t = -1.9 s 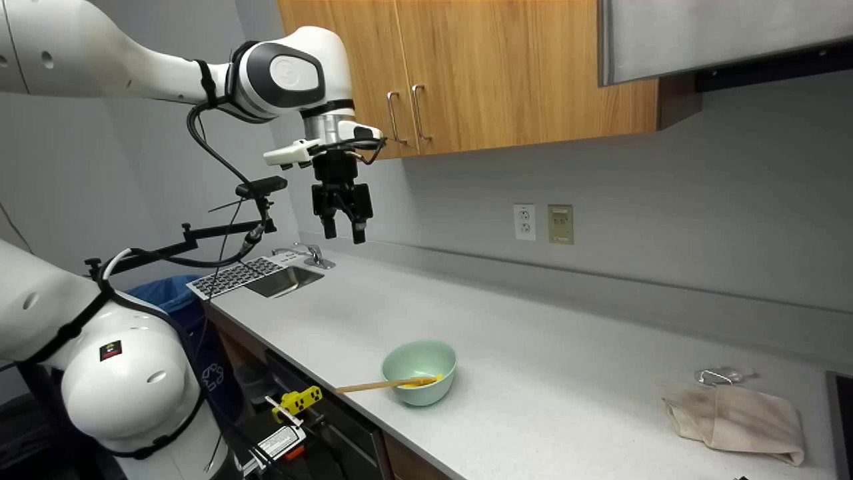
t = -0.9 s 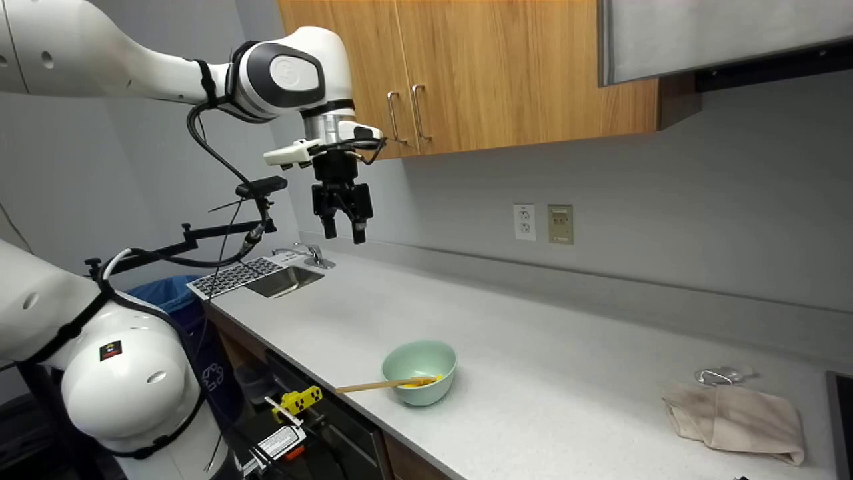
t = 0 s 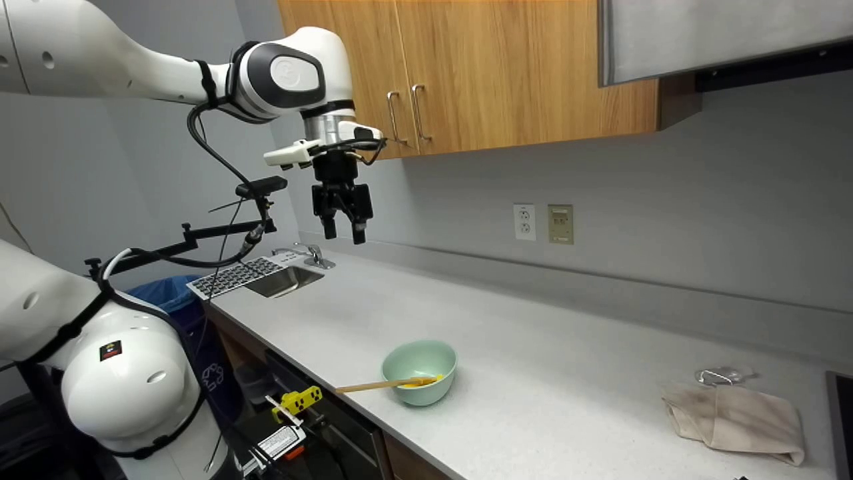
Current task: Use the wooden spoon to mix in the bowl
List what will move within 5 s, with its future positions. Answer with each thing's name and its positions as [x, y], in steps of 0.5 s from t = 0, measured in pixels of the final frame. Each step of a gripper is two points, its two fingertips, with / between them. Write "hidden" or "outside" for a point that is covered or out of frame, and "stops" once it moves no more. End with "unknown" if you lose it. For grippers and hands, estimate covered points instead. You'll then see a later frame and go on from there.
gripper: [360, 243]/[334, 239] [359, 255]/[333, 249] [371, 284]/[346, 277] [381, 305]/[356, 297] [380, 315]/[355, 306] [394, 335]/[365, 328] [397, 343]/[368, 337] [390, 359]/[360, 350] [389, 381]/[358, 370] [389, 395]/[360, 383] [382, 401]/[367, 395]

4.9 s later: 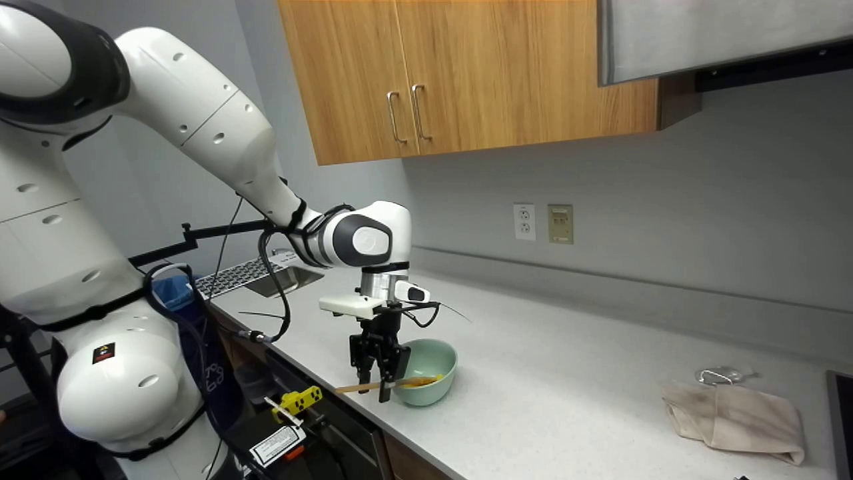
wooden spoon: [389, 384] [391, 384] [395, 372] [398, 369] [401, 366] [404, 363] [404, 362] [398, 365] [395, 360] [398, 346] [404, 349]
mint green bowl: [420, 372] [420, 372] [420, 372] [424, 370] [427, 367] [431, 365] [433, 364] [433, 364] [432, 359] [425, 355] [424, 355]
yellow food pieces: [421, 381] [421, 381] [421, 381] [425, 378] [428, 376] [431, 373] [432, 372] [436, 370] [426, 364] [420, 361] [420, 362]
gripper: [385, 400]/[365, 392] [378, 402]/[372, 400] [382, 388]/[376, 387] [379, 375]/[372, 375] [379, 384]/[372, 383] [397, 373]/[390, 373] [394, 372]/[388, 372] [395, 377]/[388, 377] [391, 372]/[384, 371] [390, 356]/[384, 354] [397, 362]/[391, 362]

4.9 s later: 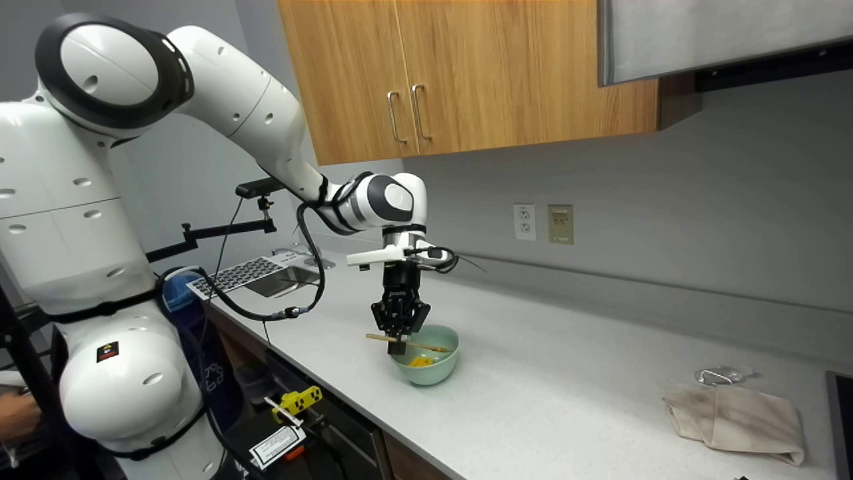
wooden spoon: [409, 344] [392, 363] [393, 354] [400, 342] [396, 350] [384, 357] [386, 349] [384, 344] [371, 349] [368, 351] [376, 349]
mint green bowl: [425, 355] [421, 355] [417, 354] [416, 352] [418, 352] [417, 351] [414, 349] stops
yellow food pieces: [421, 361] [416, 363] [414, 361] [413, 359] [415, 359] [412, 358] [409, 356] [406, 356] [402, 363] [402, 362] [410, 356]
gripper: [401, 355]/[395, 354] [386, 377]/[380, 376] [375, 370]/[369, 368] [386, 354]/[380, 352] [386, 364]/[381, 363] [376, 372]/[370, 371] [367, 354]/[362, 351] [371, 358]/[365, 356] [362, 360]/[355, 359] stops

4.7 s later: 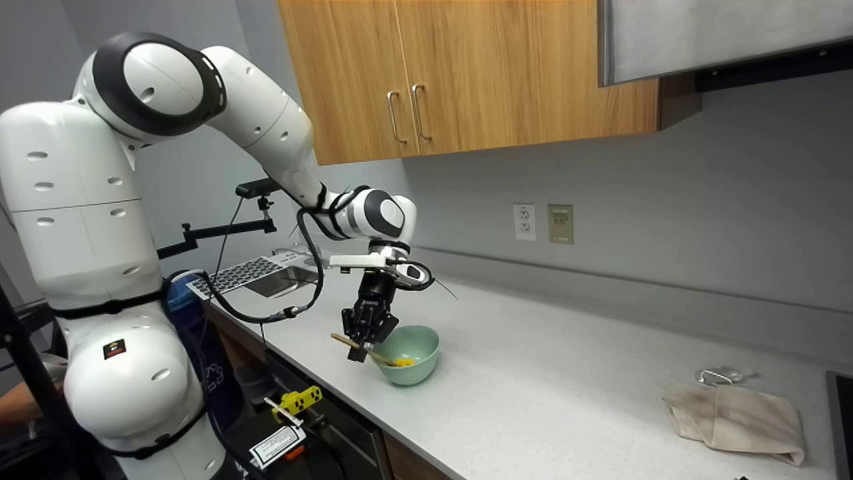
wooden spoon: [368, 352] [384, 347] [397, 341] [389, 342] [381, 342] [384, 343] [394, 337] [400, 324] [398, 323] [388, 334] [379, 344]
mint green bowl: [407, 355] [413, 349] [418, 344] stops
yellow food pieces: [403, 361] [417, 352] [431, 343] [427, 346] stops
gripper: [361, 362]/[355, 360] [374, 359]/[369, 358] [386, 353]/[380, 352] [375, 350]/[369, 349] [367, 352]/[361, 351] [378, 354]/[372, 353] [387, 349]/[381, 348] [388, 333]/[382, 332] [387, 332]/[381, 330] [378, 349]/[373, 347] [375, 356]/[369, 355]

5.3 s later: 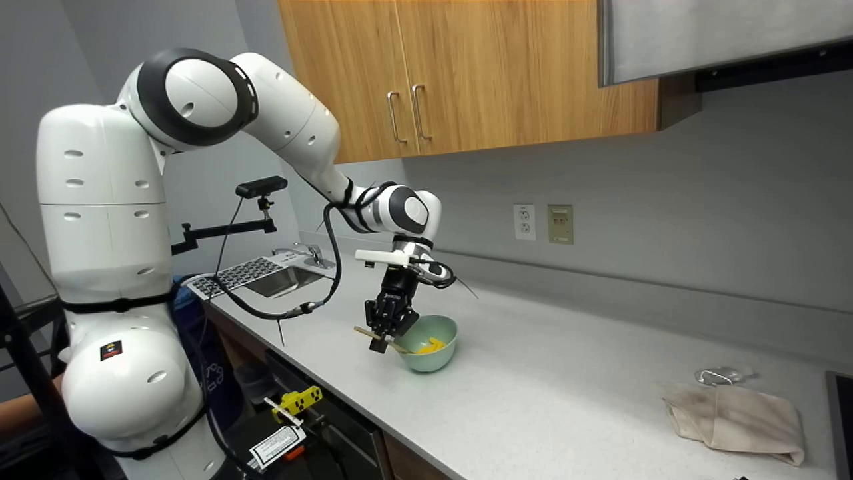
wooden spoon: [384, 341] [397, 339] [412, 338] [418, 330] [414, 325] [409, 328] [405, 333] [416, 339] stops
mint green bowl: [426, 343] [426, 343] [440, 336] stops
yellow food pieces: [431, 347] [437, 342] [452, 336] [457, 331] [450, 337] [449, 337] [448, 337] [440, 339] stops
gripper: [381, 353]/[375, 351] [389, 349]/[384, 347] [406, 350]/[401, 347] [409, 343]/[404, 341] [400, 336]/[395, 333] [391, 344]/[386, 342] [392, 345]/[387, 342] [403, 344]/[387, 335] [409, 326]/[382, 314] [392, 314]/[364, 303] [379, 297]/[351, 288]

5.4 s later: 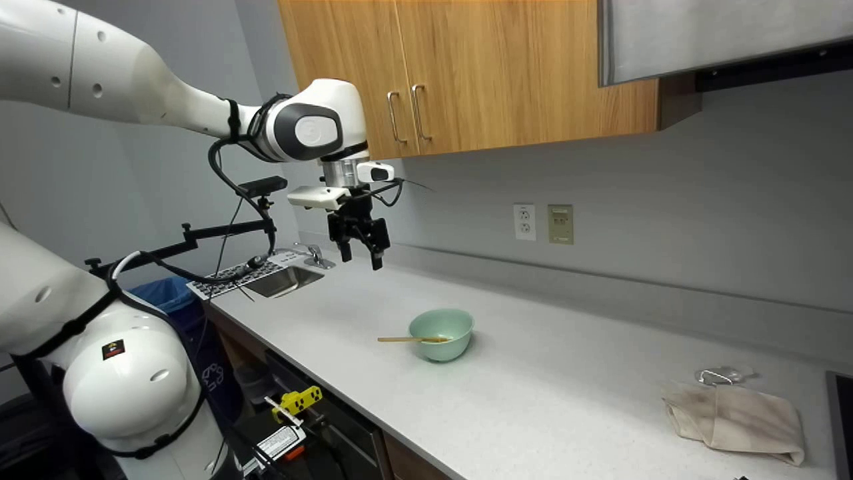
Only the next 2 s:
gripper: [378, 268]/[350, 262] [377, 244]/[349, 240] [375, 245]/[346, 242] stops

